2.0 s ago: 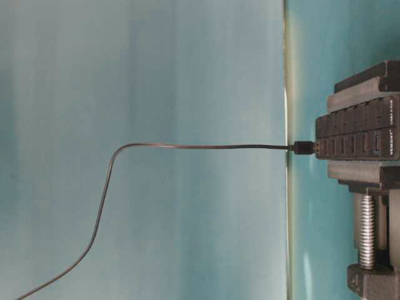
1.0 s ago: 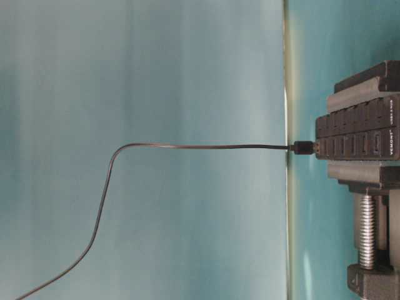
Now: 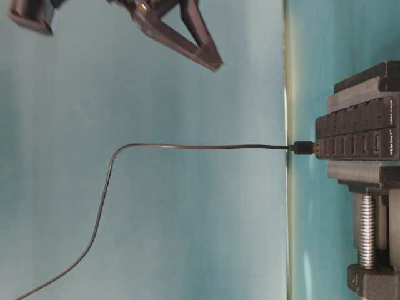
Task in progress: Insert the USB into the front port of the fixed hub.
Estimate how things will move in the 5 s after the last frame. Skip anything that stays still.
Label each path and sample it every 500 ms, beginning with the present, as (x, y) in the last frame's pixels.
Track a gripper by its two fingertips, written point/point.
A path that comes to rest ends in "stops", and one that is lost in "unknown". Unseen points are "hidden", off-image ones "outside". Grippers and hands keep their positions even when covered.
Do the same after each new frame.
black USB plug with cable: (306, 148) (306, 148) (306, 148) (306, 148) (306, 148) (306, 148) (306, 148) (306, 148) (306, 148) (304, 147) (287, 141)
robot's right gripper: (241, 71)/(241, 71) (262, 100)/(262, 100) (280, 123)/(280, 123) (287, 133)/(287, 133) (294, 141)/(286, 141) (319, 153)/(294, 150) (338, 160)/(310, 156) (333, 162)/(313, 158) (327, 157)/(323, 156) (327, 157)/(322, 156) (301, 150)/(298, 150)

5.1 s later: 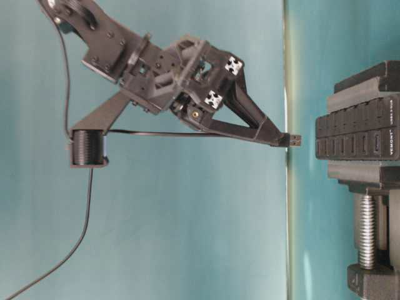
black USB plug with cable: (283, 140) (276, 138) (275, 136) (300, 137) (328, 141) (343, 140) (351, 142) (355, 142) (359, 141) (362, 144) (366, 144)
robot's right gripper: (302, 148)/(299, 148) (287, 146)/(284, 145) (290, 144)/(287, 144) (324, 146)/(321, 146) (352, 151)/(347, 150) (367, 151)/(362, 150) (375, 153)/(370, 153) (380, 151)/(375, 151) (388, 151)/(382, 150) (394, 153)/(389, 153) outside

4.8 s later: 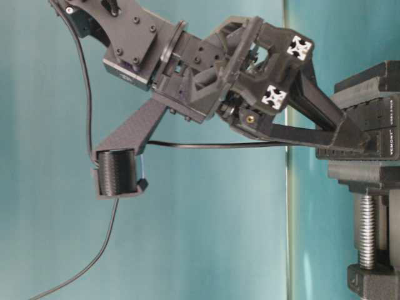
robot's right gripper: outside/(397, 149) outside outside outside/(388, 148) (375, 154)/(349, 151) (355, 130)/(332, 131) (313, 109)/(298, 114) (316, 100)/(301, 107) (314, 103)/(299, 110) (314, 106)/(299, 113) (316, 109)/(301, 115)

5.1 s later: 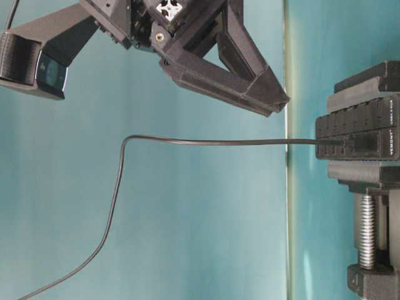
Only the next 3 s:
robot's right gripper: (313, 112)/(298, 118) (324, 104)/(308, 110) (324, 105)/(307, 111) (319, 111)/(304, 117) (320, 111)/(305, 117) (321, 112)/(305, 118) (312, 120)/(298, 123)

